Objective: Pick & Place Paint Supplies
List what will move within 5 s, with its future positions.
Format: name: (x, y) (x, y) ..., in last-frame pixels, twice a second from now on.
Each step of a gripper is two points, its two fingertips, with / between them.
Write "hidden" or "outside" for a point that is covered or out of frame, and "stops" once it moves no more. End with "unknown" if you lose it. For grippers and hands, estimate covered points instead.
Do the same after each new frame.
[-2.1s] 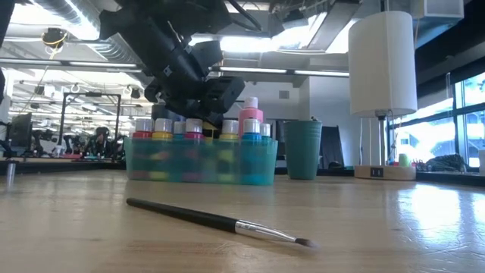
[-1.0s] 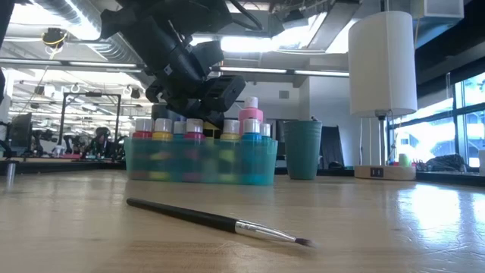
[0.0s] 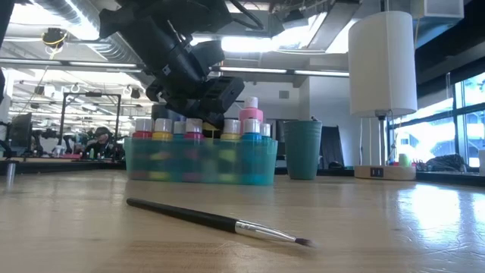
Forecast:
robot's left gripper: (208, 127)/(220, 131) (205, 127)/(222, 132) (206, 122)/(223, 127) (205, 117)/(222, 123) (215, 96)/(232, 102) (210, 86)/(216, 94) (213, 48)/(184, 20) (221, 117)/(193, 110) (125, 61)/(59, 26) outside outside

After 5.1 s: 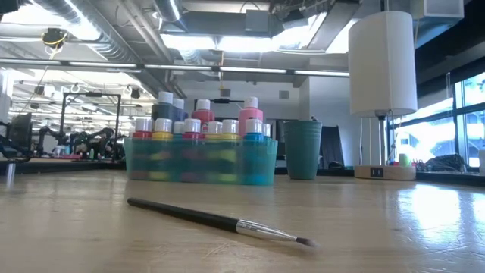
black paintbrush: (220, 222) (220, 222) (220, 222) (220, 222) (220, 222) (220, 222) (220, 222) (220, 222) (220, 222) (224, 220) (233, 218)
robot's right gripper: outside outside/(288, 42) (296, 136)/(319, 157) (274, 147)/(299, 163) (294, 161)/(314, 170) (263, 158)/(287, 169) (299, 228)/(320, 227) (290, 237)/(311, 235) (291, 247)/(303, 245) (310, 256)/(315, 255) (318, 265)/(318, 265)

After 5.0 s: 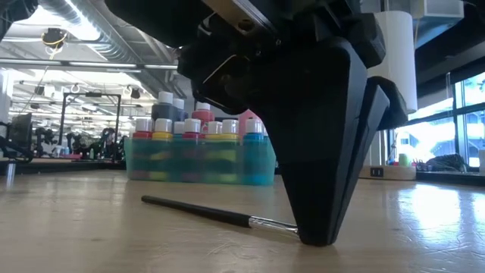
black paintbrush: (233, 218) (198, 127) (191, 81) (192, 47) (192, 13) hidden hidden hidden hidden hidden hidden
robot's left gripper: outside outside outside/(22, 0) outside outside/(33, 5) outside/(47, 17) outside/(65, 19) outside/(70, 10) outside/(69, 9) (72, 7)/(68, 12) (65, 15)/(63, 17)
robot's right gripper: (318, 265)/(318, 265) (251, 156)/(252, 156) (97, 39)/(98, 39) (51, 21)/(51, 21) outside outside (81, 27)/(81, 27) (80, 28)/(80, 28) (72, 20)/(72, 20) (60, 6)/(60, 6) outside/(61, 6)

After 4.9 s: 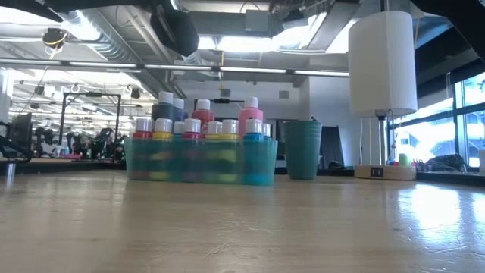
robot's left gripper: (66, 14)/(64, 17) (64, 21)/(62, 23) outside outside outside outside outside outside outside outside outside
robot's right gripper: (56, 1)/(59, 5) outside outside outside outside outside outside outside outside outside outside

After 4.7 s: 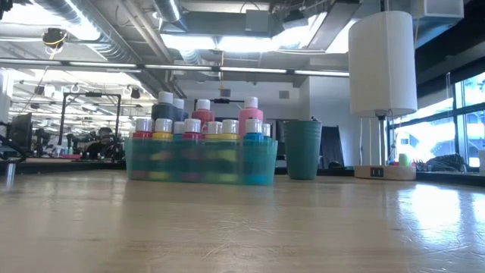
black paintbrush: hidden hidden hidden hidden (351, 18) (345, 57) (316, 74) (287, 91) (292, 99) (296, 108) hidden
robot's left gripper: outside outside outside (152, 7)/(147, 3) (168, 28)/(165, 25) (171, 34)/(170, 32) (173, 43)/(173, 42) (168, 53)/(166, 52) (158, 45)/(157, 43) (157, 41)/(157, 39) (156, 45)/(156, 44)
robot's right gripper: outside outside outside outside outside (338, 38)/(340, 38) (311, 63)/(313, 62) (277, 72)/(277, 73) (286, 82)/(288, 82) (287, 90)/(292, 90) (285, 92)/(297, 92)

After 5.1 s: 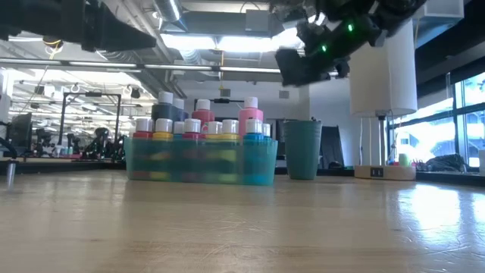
robot's left gripper: (156, 45)/(156, 44) outside (174, 10)/(174, 10) (149, 10)/(149, 10) (141, 13)/(141, 13) (129, 26)/(129, 26) (127, 32)/(127, 32) (131, 40)/(131, 40) (129, 41)/(129, 41) (121, 61)/(121, 61) (124, 63)/(123, 63)
robot's right gripper: (284, 88)/(296, 88) (285, 54)/(291, 52) (357, 51)/(357, 51) (418, 46)/(418, 46) (417, 10)/(417, 10) (419, 37)/(419, 37) (430, 44)/(430, 44) (432, 42)/(432, 42) (432, 42)/(432, 42) (428, 48)/(428, 48) (428, 48)/(428, 48)

